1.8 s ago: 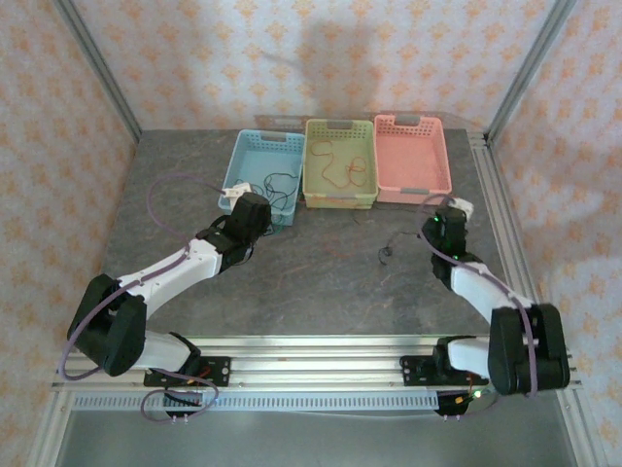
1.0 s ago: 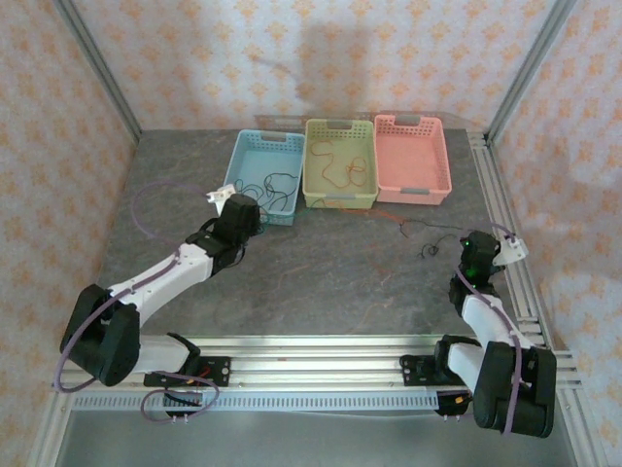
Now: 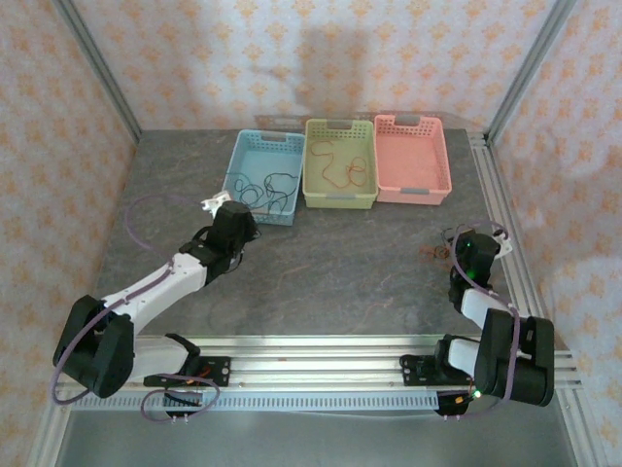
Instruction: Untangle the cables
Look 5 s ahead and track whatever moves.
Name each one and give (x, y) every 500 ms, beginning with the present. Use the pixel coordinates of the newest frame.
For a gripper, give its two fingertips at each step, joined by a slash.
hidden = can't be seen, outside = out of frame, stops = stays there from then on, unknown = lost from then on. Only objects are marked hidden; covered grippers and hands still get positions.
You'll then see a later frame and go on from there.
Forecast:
green cable: (244, 195) (335, 172) (390, 159) (400, 166) (398, 171) stops
black cable: (447, 243) (447, 243) (447, 243) (447, 243) (444, 242) (406, 235) (339, 233) (312, 238) (310, 242) stops
orange cable: (435, 252) (435, 252) (435, 252) (435, 252) (433, 253) (406, 253) (347, 251) (319, 251) stops
robot's left gripper: (245, 219)/(245, 219) (318, 173)/(318, 173) (372, 161)/(372, 161) (381, 170)/(390, 169) (376, 170)/(397, 170) (307, 201)/(330, 203) (262, 221)/(284, 220) (278, 233)/(297, 232) (312, 226)/(332, 229) (322, 227)/(334, 229) (326, 227)/(331, 228)
robot's right gripper: (470, 234)/(470, 234) (468, 233)/(468, 233) (468, 233)/(468, 233) (468, 233)/(468, 233) (465, 230)/(465, 230) (411, 208)/(411, 208) (328, 194)/(328, 194) (342, 223)/(342, 223) (343, 215)/(343, 215) (339, 213)/(339, 213) (337, 214)/(337, 214)

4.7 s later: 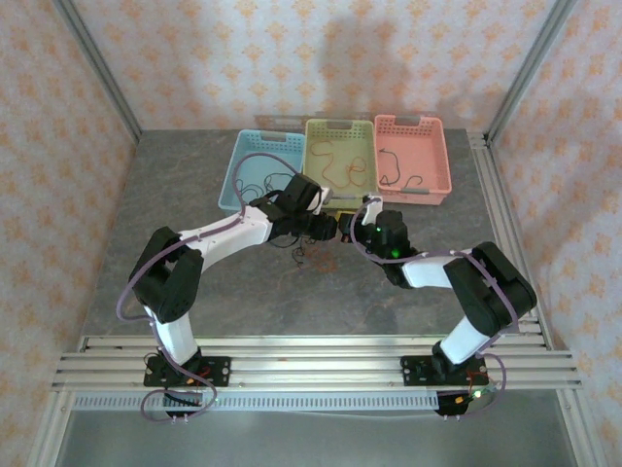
black cable: (308, 243) (307, 241) (305, 239) (283, 241) (272, 242) (272, 243) (271, 243) (273, 244) stops
orange cable: (320, 253) (320, 252) (320, 252) (291, 256) (274, 261) stops
robot's left gripper: (323, 227)/(333, 229) (326, 227)/(326, 227) (308, 222)/(308, 222) (275, 208)/(275, 208) (271, 207)/(271, 207) (270, 207)/(270, 207) (270, 207)/(270, 207) (274, 210)/(274, 210) (278, 212)/(278, 212) stops
robot's right gripper: (338, 214)/(338, 214) (334, 213)/(334, 213) (332, 216)/(343, 215) (324, 220)/(334, 217) (296, 239)/(305, 231) (288, 253)/(296, 243) (284, 257)/(292, 248) (281, 259)/(289, 250) (279, 261)/(287, 251) (282, 260)/(285, 255) (285, 255)/(285, 255)

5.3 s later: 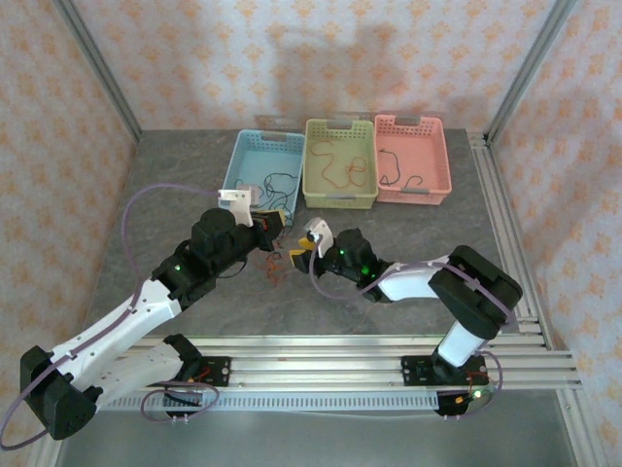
black cable: (277, 244) (277, 244) (278, 245) (277, 251) (290, 239) (287, 227) (241, 215) (205, 202) (209, 188) (220, 173) (231, 158)
orange cable: (275, 264) (275, 264) (275, 264) (283, 265) (294, 249) (325, 229) (321, 225) (319, 222) (319, 221) (317, 218) (316, 215)
robot's left gripper: (282, 212)/(282, 212) (282, 212)/(282, 212) (282, 212)/(282, 212) (282, 213)/(282, 213) (280, 211)/(280, 211) (259, 208)/(259, 208) (212, 207)/(212, 207) (124, 191)/(124, 191) (134, 161)/(134, 161) (124, 127)/(124, 127) (127, 80)/(127, 80)
robot's right gripper: (291, 252)/(299, 243) (284, 253)/(294, 241) (281, 256)/(289, 247) (288, 252)/(288, 251) (312, 232)/(312, 232) (358, 216)/(358, 216) stops

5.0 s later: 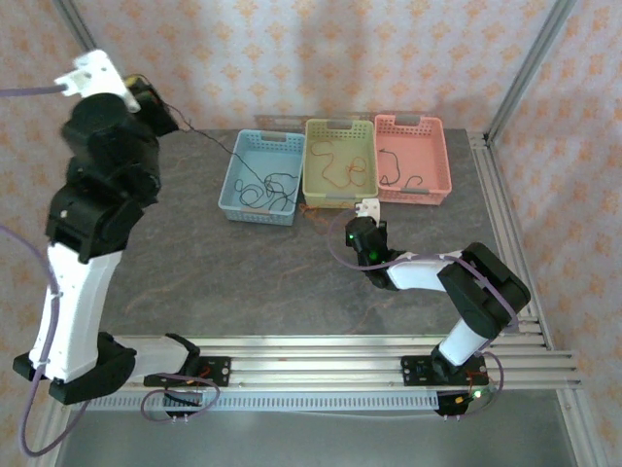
black cable: (231, 158) (268, 207) (266, 253) (263, 255) (261, 257) (262, 257) (262, 256) (262, 256) (236, 252) (211, 233) (180, 225)
orange cable: (316, 215) (328, 227) (328, 228) (328, 228) (328, 228) (328, 228) (328, 228) (328, 229) (307, 223) (306, 220) (324, 228)
robot's left gripper: (129, 81)/(129, 81) (219, 171)/(219, 171) (209, 235)/(233, 227) (280, 229)/(302, 232) (304, 235)/(317, 238) (297, 230)/(309, 232) (299, 237)/(309, 239) (299, 240)/(299, 240) (225, 210)/(225, 210) (192, 191)/(192, 191) (161, 170)/(161, 170)

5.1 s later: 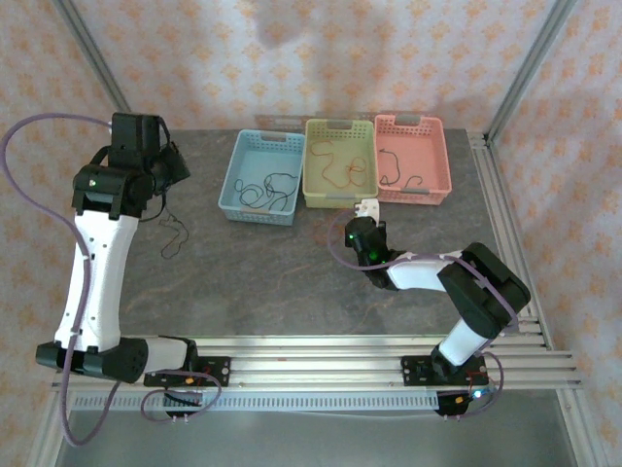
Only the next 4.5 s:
black cable: (173, 224) (228, 144) (253, 170) (267, 185) stops
orange cable: (328, 230) (328, 230) (328, 230) (328, 230) (330, 227) (336, 177) (340, 116) (339, 138) (338, 156) (338, 156)
robot's left gripper: (168, 164)/(168, 164) (192, 99)/(192, 99) (259, 133)/(260, 132) (237, 158)/(257, 152) (228, 229)/(246, 223) (220, 224)/(240, 216) (213, 225)/(234, 215) (173, 218)/(207, 201) (173, 229)/(207, 222) (189, 219)/(223, 217)
robot's right gripper: (362, 217)/(362, 217) (362, 217)/(362, 217) (362, 217)/(362, 217) (362, 217)/(362, 217) (360, 216)/(360, 216) (359, 135)/(359, 135) (363, 78)/(363, 78) (362, 157)/(385, 157) (431, 224)/(457, 230) (435, 213)/(461, 223)

